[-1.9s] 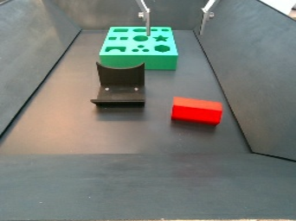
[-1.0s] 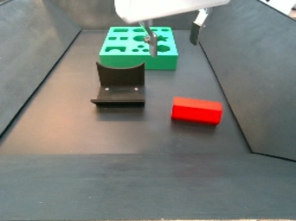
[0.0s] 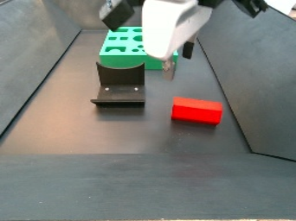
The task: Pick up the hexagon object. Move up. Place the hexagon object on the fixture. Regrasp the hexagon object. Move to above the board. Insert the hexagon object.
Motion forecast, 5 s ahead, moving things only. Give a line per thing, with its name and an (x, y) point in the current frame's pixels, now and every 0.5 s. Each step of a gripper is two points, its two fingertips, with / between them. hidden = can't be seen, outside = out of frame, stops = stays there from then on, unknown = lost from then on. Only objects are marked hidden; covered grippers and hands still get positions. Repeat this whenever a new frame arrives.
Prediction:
red hexagonal prism: (197, 111) (197, 111) (197, 111) (197, 111) (197, 111) (198, 111) (199, 109) (200, 103) (205, 88) (206, 65) (197, 42)
gripper: (169, 78)/(185, 59) (174, 91)/(187, 71) (181, 106)/(194, 84) (184, 120)/(196, 98) (183, 129)/(195, 106) (187, 121)/(192, 111) (189, 120)/(194, 110) (189, 113)/(195, 103) (192, 99)/(198, 89) (197, 76)/(203, 67) (203, 49)/(210, 40)

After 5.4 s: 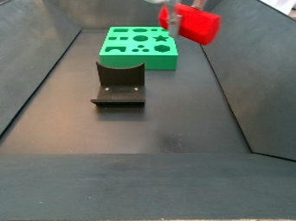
red hexagonal prism: (190, 23) (168, 20) (146, 17) (127, 16) (117, 18) (119, 24) (120, 53) (120, 76) stops
gripper: (178, 35)/(189, 30) (152, 26)/(167, 24) (134, 23)/(150, 23) (116, 22)/(134, 23) (109, 21)/(127, 22) (110, 24)/(128, 24) (112, 55)/(128, 54) (112, 76)/(126, 76) (100, 66)/(134, 65) (95, 40)/(133, 39) (97, 10)/(135, 7)

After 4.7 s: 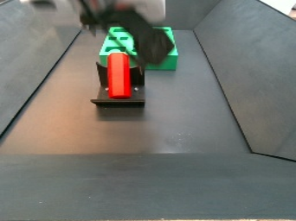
red hexagonal prism: (119, 75) (119, 75) (119, 75) (119, 75) (119, 75) (119, 75) (119, 75) (119, 75) (119, 75) (119, 75) (118, 65)
gripper: (95, 33)/(133, 32) (98, 6)/(136, 3) (97, 9)/(135, 4) (97, 10)/(136, 6) (97, 9)/(137, 6) (97, 7)/(139, 5) (96, 6)/(138, 3) (101, 31)/(140, 27) (104, 55)/(140, 52) (106, 71)/(139, 68) (105, 71)/(139, 68)

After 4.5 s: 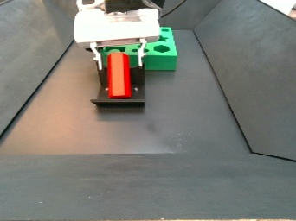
red hexagonal prism: (119, 75) (118, 65) (117, 54) (114, 37) (104, 13) (99, 2) hidden hidden hidden hidden hidden
gripper: (106, 71)/(139, 68) (105, 71)/(139, 68) (112, 57)/(127, 55) (103, 31)/(121, 27) outside outside outside outside outside outside outside

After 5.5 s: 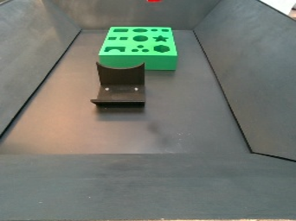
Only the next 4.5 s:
red hexagonal prism: (154, 0) (155, 1) (154, 12) (157, 19) (159, 27) (161, 30) (161, 31) (162, 32) (162, 39) (162, 49)
gripper: outside outside (146, 3)/(159, 5) (147, 13)/(160, 15) (151, 21)/(164, 23) (155, 24)/(167, 26) (155, 24)/(168, 26) (155, 24)/(167, 26) (156, 32)/(167, 34) (156, 41)/(167, 44)

